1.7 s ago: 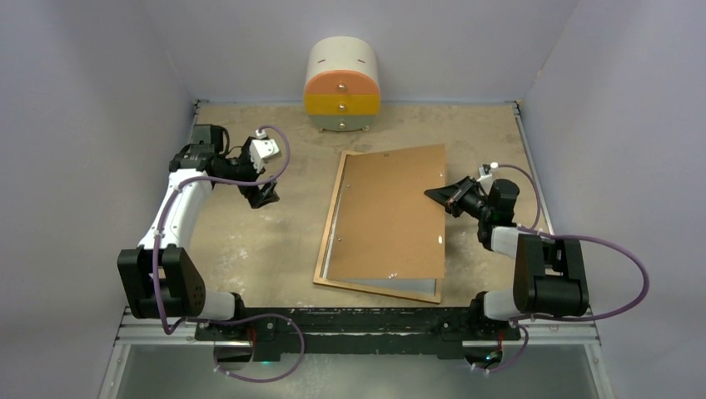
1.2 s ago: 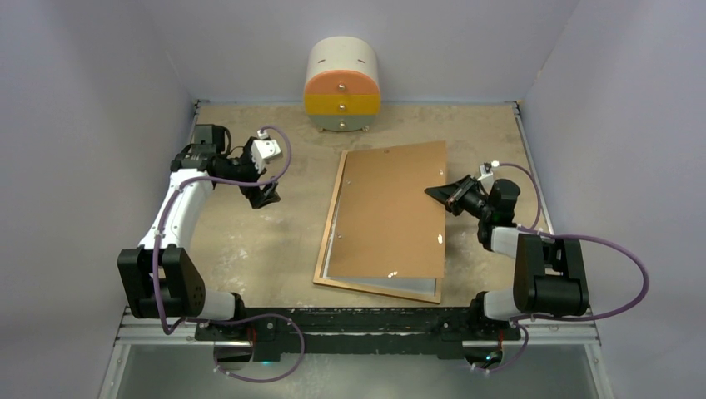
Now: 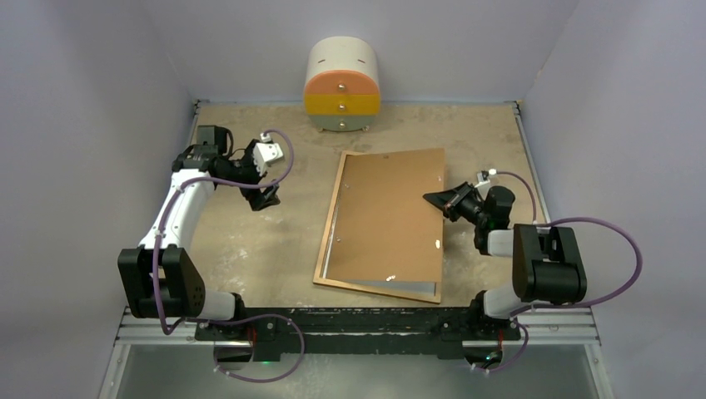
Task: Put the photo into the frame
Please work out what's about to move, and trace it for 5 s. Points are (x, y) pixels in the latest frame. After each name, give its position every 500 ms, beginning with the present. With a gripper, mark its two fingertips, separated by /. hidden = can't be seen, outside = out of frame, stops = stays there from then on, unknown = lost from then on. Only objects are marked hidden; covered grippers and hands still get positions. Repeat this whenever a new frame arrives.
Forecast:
wooden picture frame: (385, 223) (373, 224) (361, 225) stops
brown backing board: (389, 215) (376, 218) (362, 220) stops
robot's left gripper: (268, 173)/(280, 201) (269, 179)/(280, 207) (265, 184)/(277, 210) (261, 184)/(275, 210) (258, 184)/(273, 209) (258, 185)/(273, 210) (266, 188)/(280, 209) (286, 206)/(294, 213) (297, 215)/(302, 218) stops
robot's right gripper: (424, 194)/(424, 195) (414, 198)/(414, 198) (393, 203)/(396, 207) (386, 199)/(405, 214) (386, 201)/(413, 212) (393, 204)/(421, 215) (385, 227)/(406, 235) (339, 230)/(352, 231) (305, 233)/(317, 232) (300, 240)/(312, 239) (298, 243)/(309, 242)

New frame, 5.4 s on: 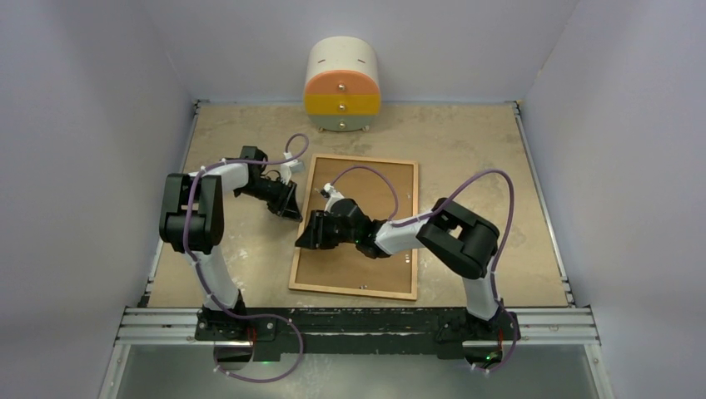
robot's left gripper: (300, 217)/(303, 219) (301, 217)/(303, 219) (299, 213)/(302, 215) (301, 203)/(306, 205) stops
robot's right gripper: (296, 244)/(305, 243) (294, 242)/(303, 242) (301, 228)/(312, 229) (327, 196)/(339, 199) (315, 187)/(326, 188) (313, 187)/(323, 188) (310, 189)/(319, 190) stops

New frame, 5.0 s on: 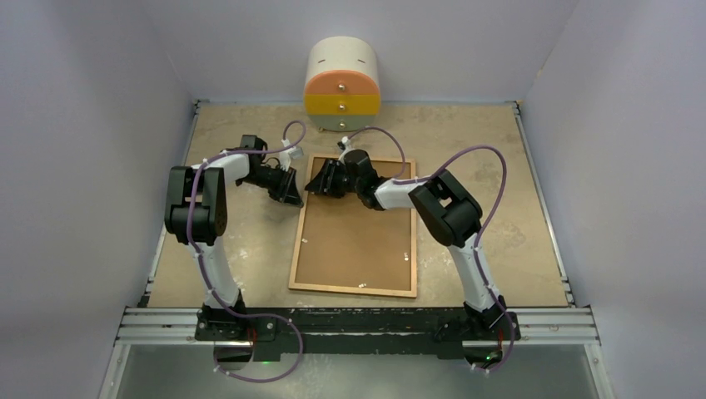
robot's left gripper: (302, 203)/(304, 204) (302, 203)/(304, 204) (302, 203)/(304, 204) (302, 203)/(304, 204) (302, 203)/(304, 204) (302, 203)/(304, 204) (302, 203)/(304, 204) (302, 203)/(304, 204) (301, 204)/(302, 205) (289, 221)/(291, 224) (296, 241)/(297, 245)
robot's right gripper: (306, 189)/(314, 191) (301, 192)/(309, 196) (310, 195)/(319, 199) (306, 190)/(315, 193) (306, 188)/(314, 191) (306, 189)/(314, 192) (305, 188)/(313, 191) (302, 188)/(309, 191) (304, 188)/(315, 194) (385, 158)/(406, 171) (394, 169)/(416, 183)

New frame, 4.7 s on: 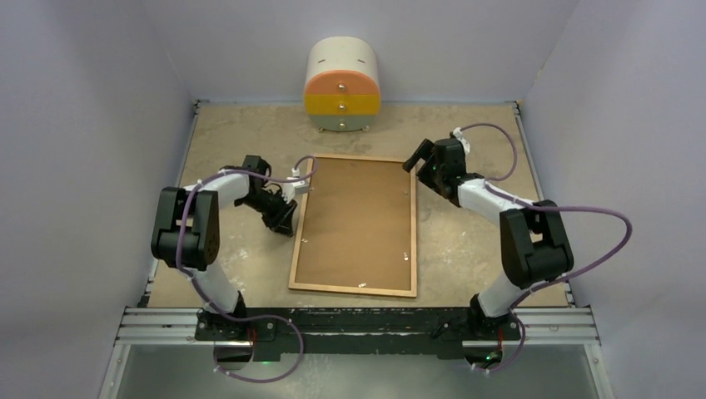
wooden picture frame: (359, 224) (359, 224) (343, 228) (331, 233) (331, 233) (333, 231) (345, 230) (355, 235) stops
brown backing board: (359, 224) (359, 224) (343, 228) (331, 233) (331, 233) (333, 231) (345, 230) (355, 235) stops
robot's left gripper: (291, 231)/(293, 234) (302, 248)/(303, 252) (305, 262)/(307, 274) (270, 182)/(278, 197) (242, 196)/(250, 204) (246, 210)/(250, 214) (266, 221)/(268, 225) (276, 235)/(278, 240) stops
robot's right gripper: (404, 165)/(426, 181) (381, 163)/(404, 174) (318, 158)/(342, 161) (352, 174)/(381, 179) (391, 240)/(419, 250) (388, 241)/(411, 255) (406, 206)/(426, 224) (414, 177)/(436, 194) (332, 209)/(349, 216) (289, 233)/(303, 237) (283, 234)/(295, 237)

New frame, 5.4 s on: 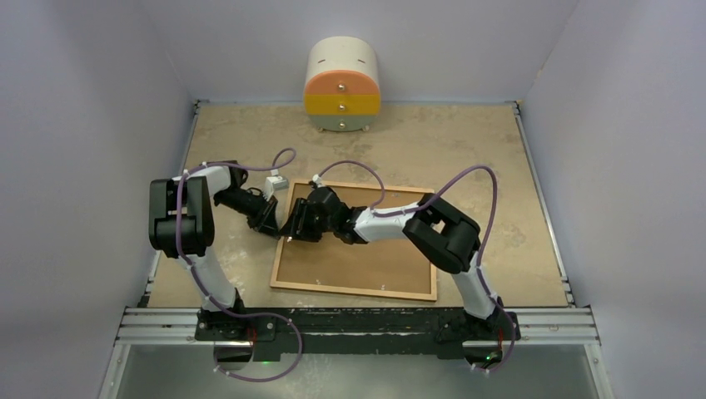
robot's left gripper: (280, 235)/(281, 236) (280, 235)/(281, 236) (280, 235)/(281, 236) (278, 235)/(278, 236) (277, 235)/(277, 236) (277, 235)/(277, 236) (277, 235)/(277, 236) (276, 237)/(277, 238) (271, 241)/(271, 242) (273, 252)/(273, 253) (286, 258)/(287, 259)
robot's right gripper: (281, 233)/(292, 236) (277, 233)/(288, 236) (276, 235)/(286, 238) (291, 215)/(304, 220) (281, 244)/(293, 247) (275, 241)/(286, 244) (274, 240)/(285, 243) (276, 239)/(285, 242) (348, 185)/(365, 199) (434, 193)/(454, 215) (404, 168)/(424, 186)

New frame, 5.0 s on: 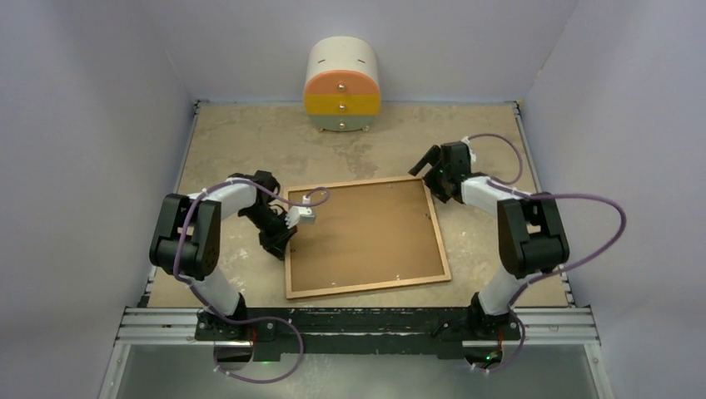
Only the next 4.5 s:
wooden picture frame: (361, 234) (357, 213) (359, 206) (359, 206) (359, 206) (359, 222) stops
brown backing board: (361, 234) (357, 213) (359, 206) (359, 206) (359, 206) (359, 222) stops
robot's left gripper: (285, 257)/(285, 258) (302, 261)/(303, 263) (307, 245)/(308, 250) (282, 176)/(285, 181) (285, 190)/(288, 194) (292, 227)/(294, 231) (291, 236)/(292, 240) (297, 229)/(298, 230) stops
robot's right gripper: (408, 173)/(428, 191) (340, 155)/(361, 165) (320, 172)/(343, 180) (398, 186)/(421, 202) (403, 215)/(424, 233) (399, 197)/(418, 215) (389, 172)/(411, 186) (314, 233)/(333, 234) (294, 240)/(310, 240) (290, 242)/(304, 242)

